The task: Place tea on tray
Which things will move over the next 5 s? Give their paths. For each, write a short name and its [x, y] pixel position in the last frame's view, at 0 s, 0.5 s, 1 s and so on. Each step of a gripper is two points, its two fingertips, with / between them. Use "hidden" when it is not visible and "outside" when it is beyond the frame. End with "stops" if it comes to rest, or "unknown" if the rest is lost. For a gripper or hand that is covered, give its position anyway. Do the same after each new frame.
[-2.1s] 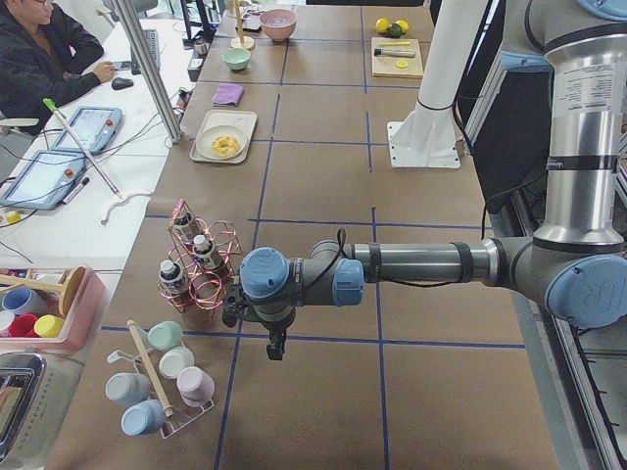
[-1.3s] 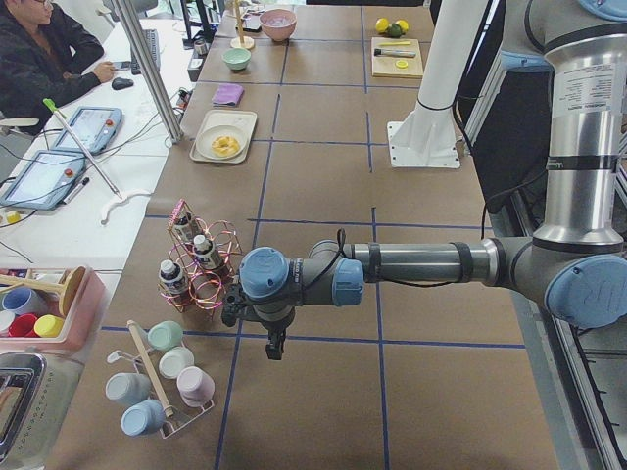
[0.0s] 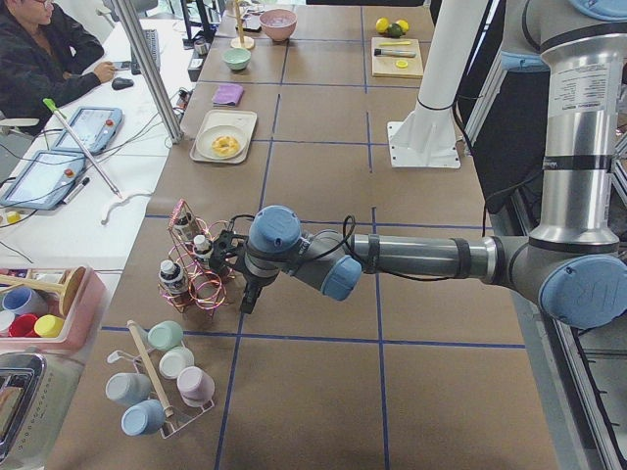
tea bottle with white cap: [209, 257] [209, 257] [209, 257] [209, 257] [209, 257] [209, 257] [209, 257] [209, 256] [208, 253] [206, 249] [209, 241]
robot's left gripper: [247, 305]/[260, 272] [238, 270]/[248, 238] [222, 253]/[232, 225] [208, 245]/[218, 219] [197, 249]/[207, 224] [195, 250]/[204, 228] [196, 251]/[204, 231] [197, 247]/[201, 236] [197, 244]/[201, 235] [193, 238]/[197, 229] [188, 236]/[192, 226]

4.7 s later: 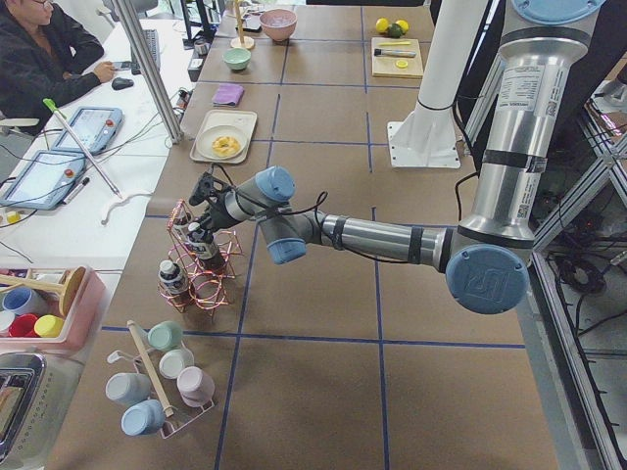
tea bottle with white cap: [206, 248] [212, 237] [218, 225] [236, 197] [259, 162] [281, 131] [290, 124] [295, 121] stops
robot's left gripper: [191, 236]/[196, 226] [185, 237]/[189, 226] [198, 219]/[202, 208] [219, 173]/[223, 162] [241, 145]/[244, 136] [272, 112]/[273, 105] [287, 105]/[288, 99] [287, 105]/[288, 99] [287, 106]/[288, 101] [288, 107]/[289, 97] [292, 101]/[294, 84]

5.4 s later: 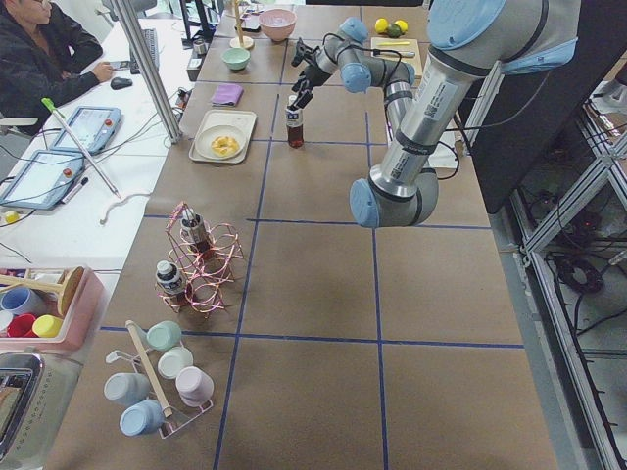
tea bottle with white cap: [295, 126] [295, 126] [295, 126] [295, 126] [295, 126] [295, 126] [295, 126] [292, 123] [288, 118] [281, 112] [257, 102]
robot's left gripper: [291, 112]/[294, 95] [289, 145]/[293, 128] [288, 176]/[294, 158] [286, 212]/[296, 194] [286, 229]/[298, 209] stops
robot's right gripper: outside [290, 18]/[291, 12] [291, 46]/[294, 37] [299, 71]/[303, 60] [299, 94]/[302, 81] [293, 103]/[296, 90] [291, 106]/[294, 94] [291, 105]/[293, 97] [291, 104]/[293, 99] [281, 92]/[282, 87] [252, 74]/[253, 69]

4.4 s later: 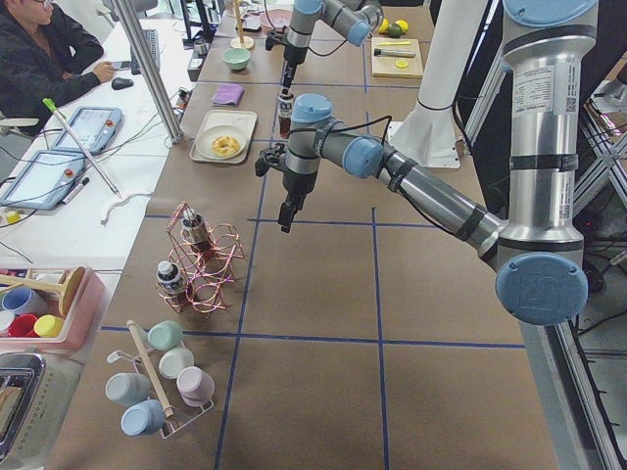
tea bottle with white cap: [285, 114] [260, 104] [235, 94] [232, 97] [228, 99] stops
robot's left gripper: [285, 231]/[298, 211] [286, 233]/[298, 212] [287, 235]/[299, 214] [286, 235]/[298, 213] [286, 234]/[298, 213] [286, 235]/[298, 213] [284, 241]/[296, 218] [278, 292]/[288, 261] [283, 340]/[290, 304] [290, 354]/[295, 318] [291, 355]/[296, 318]
robot's right gripper: [284, 94]/[285, 90] [256, 75]/[258, 70] [231, 73]/[233, 68] [221, 78]/[223, 73] [221, 79]/[223, 73] [218, 74]/[222, 62] [238, 49]/[241, 39] [279, 23]/[278, 13] [302, 0]/outside outside outside

